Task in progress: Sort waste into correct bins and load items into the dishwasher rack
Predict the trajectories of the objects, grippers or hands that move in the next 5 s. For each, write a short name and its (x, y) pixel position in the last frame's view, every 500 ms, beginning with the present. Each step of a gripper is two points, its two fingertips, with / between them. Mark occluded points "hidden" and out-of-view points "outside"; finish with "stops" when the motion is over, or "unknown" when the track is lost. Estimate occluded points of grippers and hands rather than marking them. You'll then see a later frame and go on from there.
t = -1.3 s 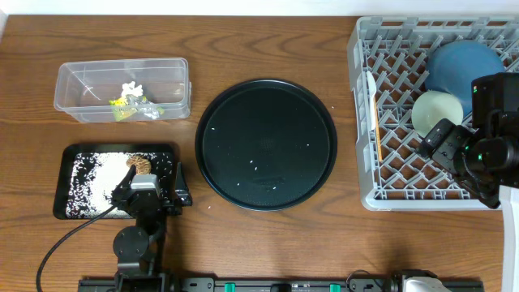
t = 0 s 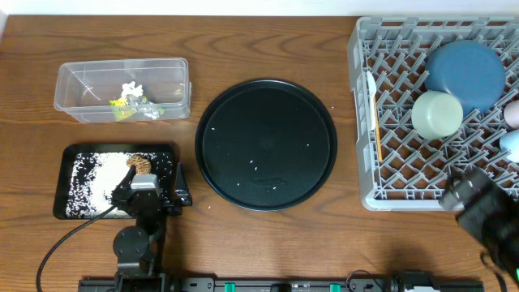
right gripper: (450, 174)/(453, 171) (448, 178)/(452, 177) (447, 183)/(451, 183) (423, 180)/(440, 179) (385, 171)/(423, 169) (370, 168)/(418, 165) stops

